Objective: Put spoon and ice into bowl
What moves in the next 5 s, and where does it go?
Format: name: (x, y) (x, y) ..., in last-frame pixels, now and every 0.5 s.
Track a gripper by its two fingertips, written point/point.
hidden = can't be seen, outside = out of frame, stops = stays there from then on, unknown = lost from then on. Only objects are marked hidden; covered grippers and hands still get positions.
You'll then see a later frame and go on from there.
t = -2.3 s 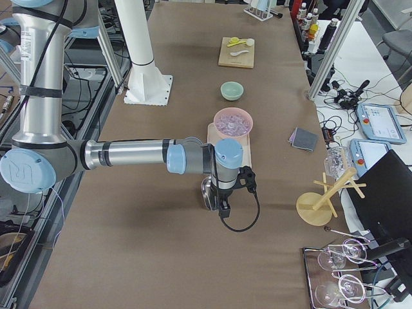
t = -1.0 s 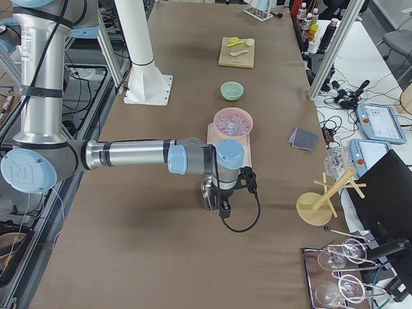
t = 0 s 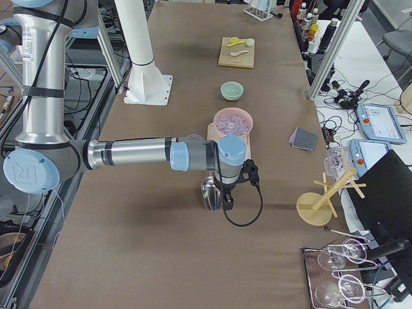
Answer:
clear ice cube: (233, 127) hidden hidden hidden hidden (233, 127) (233, 127) (234, 123) (234, 111) (234, 99) (234, 87)
left gripper: (227, 210)/(229, 207) (231, 181)/(234, 179) (233, 160)/(236, 157) (232, 149)/(235, 147) (232, 139)/(234, 137) (231, 132)/(234, 130) (232, 129)/(234, 127) (232, 123)/(235, 122) (233, 112)/(235, 110) (233, 100)/(235, 98) (233, 87)/(235, 86)
right gripper: outside outside (238, 15)/(238, 13) (241, 25)/(241, 22) (244, 34)/(244, 32) (245, 40)/(246, 38) (245, 41)/(246, 39) (245, 42)/(245, 40) (243, 46)/(244, 44) (242, 50)/(243, 47) (241, 54)/(241, 51)

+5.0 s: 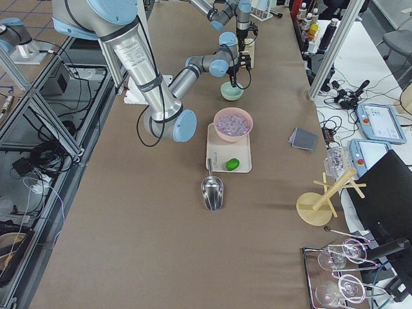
left gripper: (233, 87)/(235, 86) (233, 87)/(235, 85) (234, 96)/(236, 94) (236, 110)/(239, 108) (239, 124)/(241, 123) (240, 149)/(243, 147) (242, 174)/(245, 172) (246, 188)/(249, 186) (250, 202)/(253, 199) stops
right gripper: (241, 54)/(241, 52) (243, 53)/(244, 51) (243, 57)/(243, 55) (240, 65)/(241, 63) (238, 73)/(239, 71) (240, 51)/(241, 49) (242, 28)/(243, 25) outside outside outside outside

